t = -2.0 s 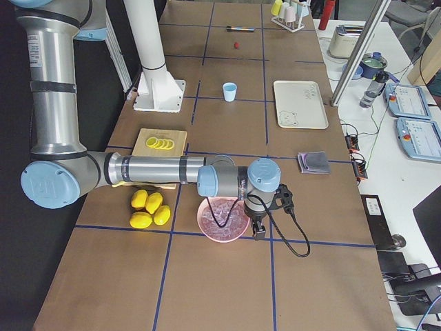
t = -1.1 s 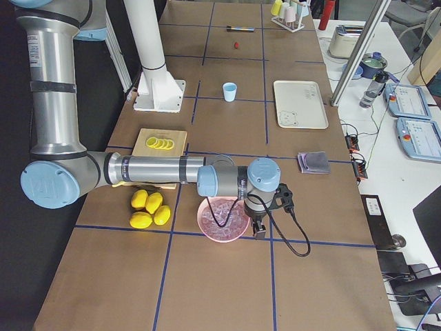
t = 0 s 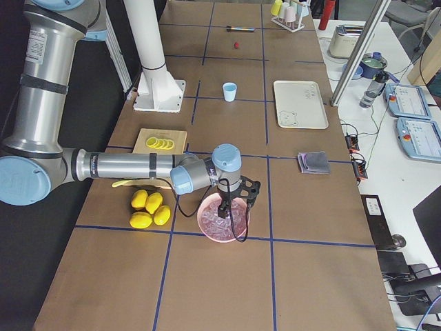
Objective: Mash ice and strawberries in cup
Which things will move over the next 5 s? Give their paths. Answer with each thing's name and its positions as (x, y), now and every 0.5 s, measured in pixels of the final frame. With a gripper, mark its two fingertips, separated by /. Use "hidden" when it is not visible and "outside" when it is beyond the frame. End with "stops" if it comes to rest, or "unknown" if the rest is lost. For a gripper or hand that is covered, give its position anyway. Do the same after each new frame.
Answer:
clear ice cube: (213, 217) (213, 217) (213, 217) (213, 217) (213, 217) (213, 217) (216, 209) (220, 195) (231, 156) (230, 118) (230, 86)
robot's right gripper: (234, 195)/(226, 215) (229, 196)/(219, 212) (222, 200)/(212, 215) (220, 204)/(210, 219) (219, 206)/(211, 218) (219, 208)/(214, 217) (220, 208)/(214, 216) (222, 199)/(219, 204) (238, 149)/(235, 154) (233, 98)/(231, 102) (224, 81)/(222, 85)

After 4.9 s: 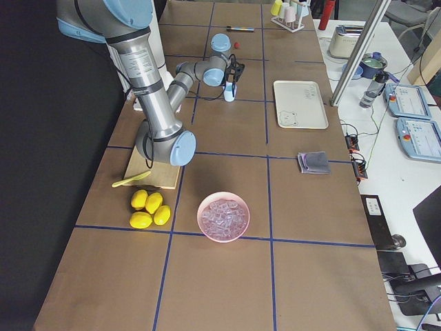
robot's right gripper: (225, 81)/(223, 85) (225, 81)/(222, 84) (228, 82)/(226, 86) (230, 79)/(225, 88) (241, 85)/(235, 95) (245, 113)/(240, 126) (239, 154)/(239, 169) (233, 183)/(239, 201) (228, 194)/(235, 213) (226, 202)/(233, 222) (226, 208)/(231, 222)

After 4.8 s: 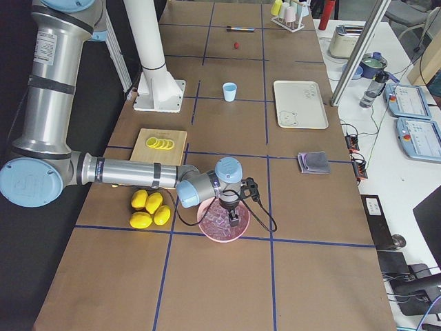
clear ice cube: hidden hidden (233, 218) (233, 175) (234, 132) (234, 89) (231, 83) hidden hidden hidden hidden
robot's right gripper: (226, 205)/(232, 223) (226, 210)/(230, 221) (227, 211)/(229, 219) (240, 187)/(241, 192) (246, 124)/(246, 129) (235, 85)/(233, 88) (228, 78)/(227, 82) (228, 81)/(227, 84) (230, 79)/(226, 88) (235, 85)/(231, 99) (242, 120)/(241, 136)

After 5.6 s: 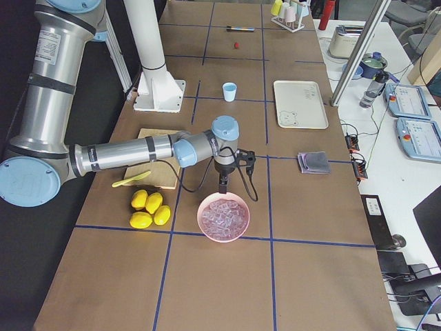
clear ice cube: (219, 224) (219, 224) (219, 224) (219, 224) (219, 224) (219, 224) (220, 220) (230, 169) (240, 119) (236, 97) (230, 82)
robot's right gripper: (226, 173)/(224, 192) (220, 196)/(213, 215) (219, 207)/(210, 223) (222, 211)/(213, 225) (221, 213)/(213, 226) (219, 217)/(214, 225) (221, 217)/(218, 222) (239, 179)/(236, 184) (243, 118)/(240, 122) (230, 86)/(228, 90) (228, 78)/(226, 81)

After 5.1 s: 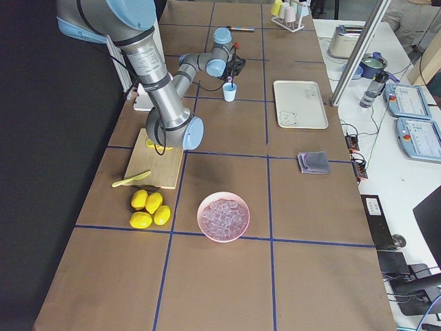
red strawberry: (236, 46) (236, 46) (236, 46) hidden hidden (236, 46) (236, 46) (237, 46) (237, 46) (236, 53) (233, 66)
robot's left gripper: outside outside outside (241, 6)/(241, 10) (239, 23)/(239, 29) (239, 37)/(239, 43) (237, 41)/(237, 47) (236, 42)/(236, 48) (236, 46)/(236, 48) (240, 51)/(241, 52) (238, 67)/(239, 67)
robot's right gripper: (228, 78)/(226, 81) (229, 80)/(227, 84) (233, 76)/(226, 87) (242, 82)/(234, 95) (247, 108)/(240, 123) (250, 135)/(245, 153) (251, 140)/(246, 159) stops

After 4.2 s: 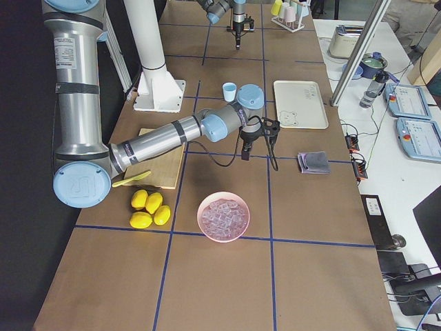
red strawberry: (237, 46) (235, 59) (232, 72) (231, 79) hidden hidden hidden hidden hidden hidden hidden
robot's left gripper: (237, 47)/(237, 49) (242, 57)/(243, 58) (233, 74)/(234, 75) (230, 81)/(231, 82) (229, 81)/(230, 82) (240, 66)/(241, 67) (252, 39)/(251, 42) (249, 25)/(247, 31) (247, 20)/(246, 27) stops
robot's right gripper: (251, 140)/(247, 158) (252, 140)/(248, 158) (252, 140)/(248, 159) (252, 141)/(248, 159) (252, 141)/(248, 159) (253, 143)/(248, 161) (255, 151)/(252, 171) (257, 158)/(254, 178) stops

